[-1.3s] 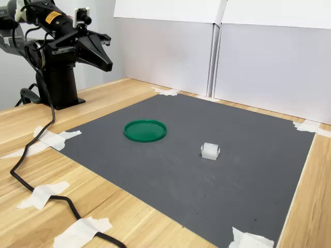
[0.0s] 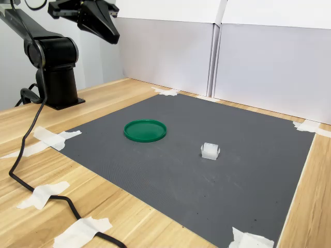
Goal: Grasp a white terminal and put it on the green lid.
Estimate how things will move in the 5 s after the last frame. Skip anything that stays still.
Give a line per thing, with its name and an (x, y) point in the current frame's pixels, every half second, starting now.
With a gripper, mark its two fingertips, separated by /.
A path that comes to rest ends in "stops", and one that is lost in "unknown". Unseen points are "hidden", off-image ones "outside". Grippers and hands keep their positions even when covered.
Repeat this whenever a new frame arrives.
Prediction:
white terminal block: (210, 151) (210, 151) (210, 151) (210, 151) (210, 151) (210, 151) (210, 151) (210, 151) hidden (211, 151) (212, 123)
black robot gripper: (114, 41)/(117, 40) (129, 47)/(134, 46) (144, 53)/(151, 52) (175, 64)/(180, 59) (201, 98)/(204, 89) (205, 121)/(208, 109) (211, 135)/(214, 122) (218, 147)/(221, 133) (212, 160)/(215, 144) (209, 160)/(212, 150) (210, 130)/(212, 124)

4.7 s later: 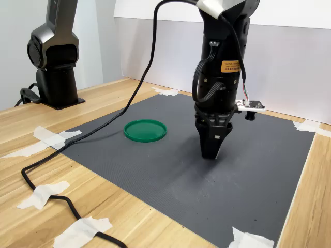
white terminal block: (211, 151) (213, 104) (183, 106) (153, 108) (142, 116) (142, 122) stops
black robot gripper: (209, 158)/(211, 151) (210, 111)/(212, 106) (181, 113)/(183, 108) (151, 115)/(154, 111) (139, 122)/(143, 118) (142, 126)/(147, 119) (149, 93)/(151, 87) outside outside (108, 42)/(110, 41) (105, 50)/(108, 49)

